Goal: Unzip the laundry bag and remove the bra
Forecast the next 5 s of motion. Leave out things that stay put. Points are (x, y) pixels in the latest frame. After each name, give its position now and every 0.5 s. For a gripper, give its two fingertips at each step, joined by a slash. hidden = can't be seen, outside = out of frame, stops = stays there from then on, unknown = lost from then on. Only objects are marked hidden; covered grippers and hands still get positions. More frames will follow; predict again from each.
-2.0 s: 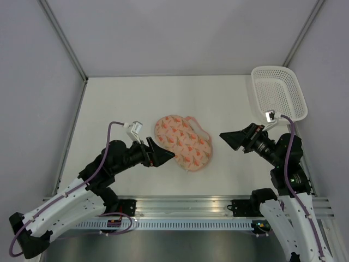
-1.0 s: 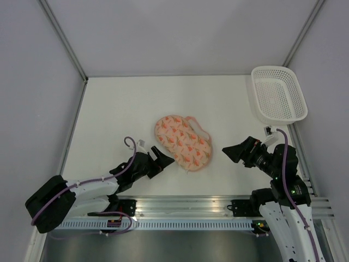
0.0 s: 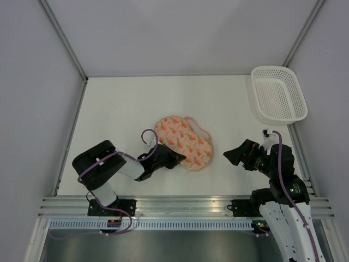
peach floral mesh laundry bag: (184, 142) (189, 130) (184, 133) (181, 130) (178, 128) (174, 126) (174, 126) (174, 127) (173, 127) (173, 131) (176, 132)
robot's left gripper: (185, 157)/(185, 157) (189, 138)/(189, 138) (185, 140)/(185, 140) (176, 125)/(176, 125) (171, 133)/(171, 133) (172, 136)/(172, 136) (173, 136)/(173, 136) (173, 138)/(173, 138) (173, 137)/(173, 137) (171, 139)/(171, 139) (174, 144)/(174, 144)
robot's right gripper: (224, 153)/(237, 156) (223, 153)/(236, 153) (217, 130)/(231, 128) (194, 129)/(212, 123) (183, 145)/(194, 141) (176, 143)/(185, 141) (181, 145)/(189, 143) (179, 143)/(182, 142) (182, 143)/(182, 143) (194, 145)/(194, 145) (202, 153)/(202, 153)

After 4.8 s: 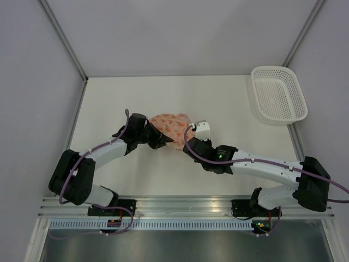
peach floral mesh laundry bag: (173, 131) (184, 134) (189, 136) (188, 138) (196, 143) (196, 143) (190, 148) (189, 148) (190, 148) (191, 149) (193, 151)
robot's left gripper: (172, 140)/(172, 140) (178, 141)/(178, 141) (181, 141)/(181, 141) (177, 145)/(177, 145) (175, 140)/(183, 138) (157, 156)/(171, 153) (158, 169)/(168, 159) (159, 173)/(167, 159) (166, 158)/(166, 158) (163, 157)/(163, 157) (168, 153)/(168, 153)
robot's right gripper: (199, 150)/(199, 150) (206, 157)/(206, 157) (208, 159)/(208, 159) (213, 159)/(213, 159) (218, 160)/(218, 160) (208, 164)/(208, 164) (176, 176)/(176, 176) (172, 173)/(172, 173) (173, 173)/(173, 173) (184, 171)/(184, 171) (193, 167)/(193, 167)

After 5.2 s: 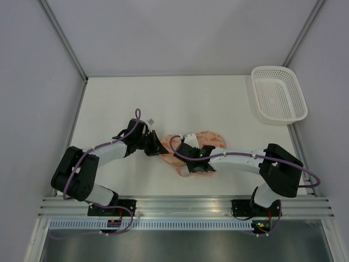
peach floral mesh laundry bag: (195, 152) (184, 143) (184, 143) (179, 145) (175, 146) (176, 146) (176, 144) (176, 141) (177, 143) stops
robot's left gripper: (167, 152)/(167, 152) (159, 139)/(159, 139) (153, 131)/(165, 125) (148, 151)/(159, 143) (154, 163)/(162, 151) (171, 166)/(180, 157) (173, 156)/(173, 156) (173, 153)/(173, 153) (173, 159)/(173, 159) (174, 158)/(174, 158) (163, 162)/(175, 160)
robot's right gripper: (195, 165)/(195, 165) (203, 159)/(203, 159) (203, 158)/(203, 158) (189, 169)/(189, 169) (174, 175)/(174, 175) (172, 173)/(172, 173) (178, 173)/(178, 173) (196, 169)/(196, 169) (205, 157)/(205, 157) (207, 154)/(207, 154) (204, 151)/(217, 147)

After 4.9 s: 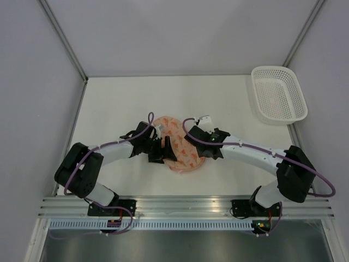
peach floral mesh laundry bag: (179, 145) (174, 145) (174, 145) (176, 143) (182, 139) (189, 139) (189, 140) (185, 141) (184, 144) stops
pink bra: hidden hidden hidden hidden (177, 145) (178, 145) (178, 145) (176, 148) (174, 152) (204, 120) (257, 72)
robot's left gripper: (164, 162)/(176, 160) (146, 157)/(157, 150) (140, 161)/(150, 151) (140, 161)/(149, 150) (139, 162)/(149, 151) (140, 163)/(149, 152) (140, 164)/(149, 153) (140, 164)/(149, 153) (140, 164)/(149, 153) (140, 164)/(149, 154) (138, 166)/(147, 156)
robot's right gripper: (205, 150)/(217, 147) (183, 166)/(194, 158) (170, 171)/(177, 164) (175, 164)/(175, 164) (216, 127)/(217, 127) (202, 127)/(216, 130) (176, 137)/(187, 136) (173, 140)/(180, 139) (173, 144)/(173, 144) (176, 112)/(176, 112) (259, 48)/(259, 48)

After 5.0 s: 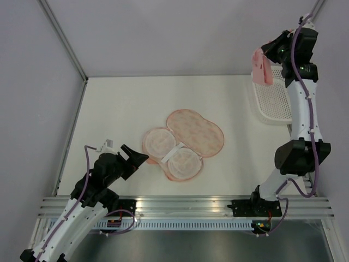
pink bra: (262, 67) (268, 86) (270, 95) (272, 98) stops
robot's left gripper: (138, 166)/(147, 156) (137, 169)/(147, 158) (136, 171)/(146, 160) (136, 171)/(146, 160) (139, 165)/(149, 157) (145, 155)/(154, 153) (146, 155)/(156, 154) (145, 156)/(153, 156) (143, 158)/(152, 157) (141, 158)/(150, 157) (139, 158)/(148, 157)
robot's right gripper: (264, 47)/(264, 47) (280, 73)/(280, 73) (277, 93)/(277, 93) (271, 77)/(282, 87) (209, 109)/(224, 110) (198, 145)/(210, 138) (203, 158)/(219, 158) (214, 153)/(229, 160) (214, 131)/(224, 138) (215, 136)/(215, 136) (214, 131)/(214, 131)

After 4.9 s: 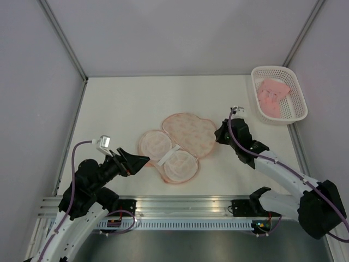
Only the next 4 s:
peach floral mesh laundry bag: (178, 147) (174, 157) (171, 167) (172, 165) (180, 149) (187, 142) (190, 141) stops
robot's left gripper: (139, 158)/(149, 157) (130, 159)/(139, 154) (126, 161)/(135, 155) (125, 162)/(135, 157) (124, 162)/(133, 156) (124, 162)/(133, 156) (130, 160)/(140, 156) (140, 156)/(150, 154) (142, 156)/(152, 155)
robot's right gripper: (216, 132)/(216, 132) (180, 165)/(180, 165) (160, 208)/(166, 190) (169, 167)/(169, 167) (178, 153)/(178, 153) (182, 139)/(199, 138) (199, 139)/(217, 136) (213, 149)/(230, 145) (211, 150)/(227, 146)

